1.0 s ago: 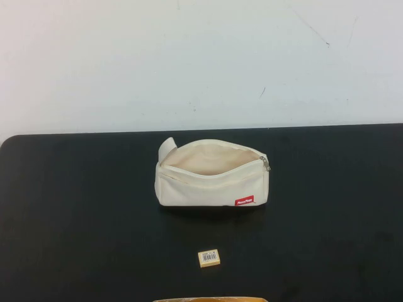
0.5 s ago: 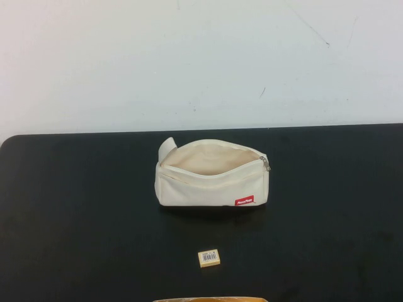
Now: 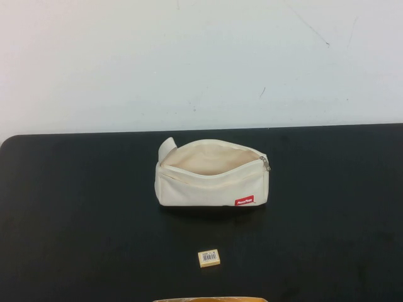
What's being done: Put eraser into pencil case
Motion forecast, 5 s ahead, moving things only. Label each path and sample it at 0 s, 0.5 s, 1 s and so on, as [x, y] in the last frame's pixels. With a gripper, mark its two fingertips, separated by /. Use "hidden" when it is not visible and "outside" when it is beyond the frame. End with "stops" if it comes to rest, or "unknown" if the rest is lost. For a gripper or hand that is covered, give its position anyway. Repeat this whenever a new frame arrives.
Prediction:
black robot gripper: outside outside outside outside [71, 253]/[81, 217] [132, 262]/[132, 235] [194, 271]/[184, 253] [210, 276]/[201, 251] [212, 272]/[206, 251] [214, 250]/[210, 236] [221, 206]/[215, 194]

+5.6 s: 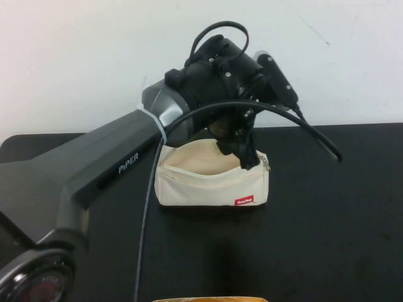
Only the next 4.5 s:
black robot gripper: [229, 154]/[222, 144] outside outside outside [78, 241]/[70, 237] outside outside outside outside outside

